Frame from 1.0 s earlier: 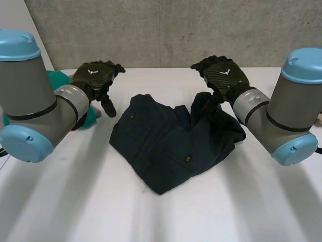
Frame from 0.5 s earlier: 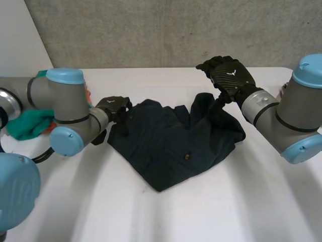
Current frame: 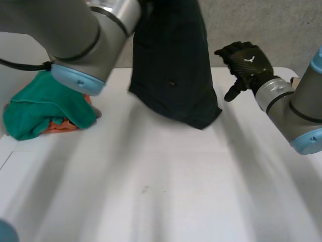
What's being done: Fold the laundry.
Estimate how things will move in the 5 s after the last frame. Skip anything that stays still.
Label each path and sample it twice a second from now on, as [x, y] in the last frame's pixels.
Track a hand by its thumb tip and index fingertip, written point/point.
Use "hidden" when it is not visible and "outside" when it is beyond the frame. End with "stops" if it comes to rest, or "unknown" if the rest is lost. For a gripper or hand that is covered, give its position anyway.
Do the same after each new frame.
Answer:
dark navy shorts: [172, 58] [217, 135] [214, 136] [200, 131] [184, 125] [175, 124] [177, 130] [180, 137] [167, 121] [154, 104] [164, 63]
left robot hand: outside [217, 103]/[251, 48] [188, 104]/[196, 83] [194, 117]/[197, 102] [207, 133]/[213, 116] [195, 144]/[204, 123] [144, 147]/[155, 119] [93, 151]/[107, 115] [80, 108]/[92, 83] [67, 65]/[77, 51] outside
right robot hand: [227, 99]/[215, 52] [281, 75]/[283, 26] [249, 121]/[240, 96] [235, 113]/[227, 97] [227, 92]/[220, 79] [220, 97]/[214, 85] [215, 141]/[209, 126] [211, 186]/[204, 166] [229, 140]/[222, 124] [246, 94]/[240, 81] outside

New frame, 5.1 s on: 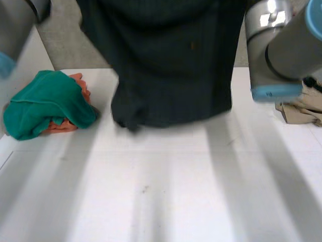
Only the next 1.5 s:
dark navy shorts: [167, 53] [159, 104] [162, 132] [164, 149]
left robot hand: outside [110, 101]/[117, 92] [107, 125]/[118, 113] [105, 140]/[118, 126]
right robot hand: outside [219, 98]/[213, 83] [233, 128]/[219, 106] [242, 146]/[222, 119]

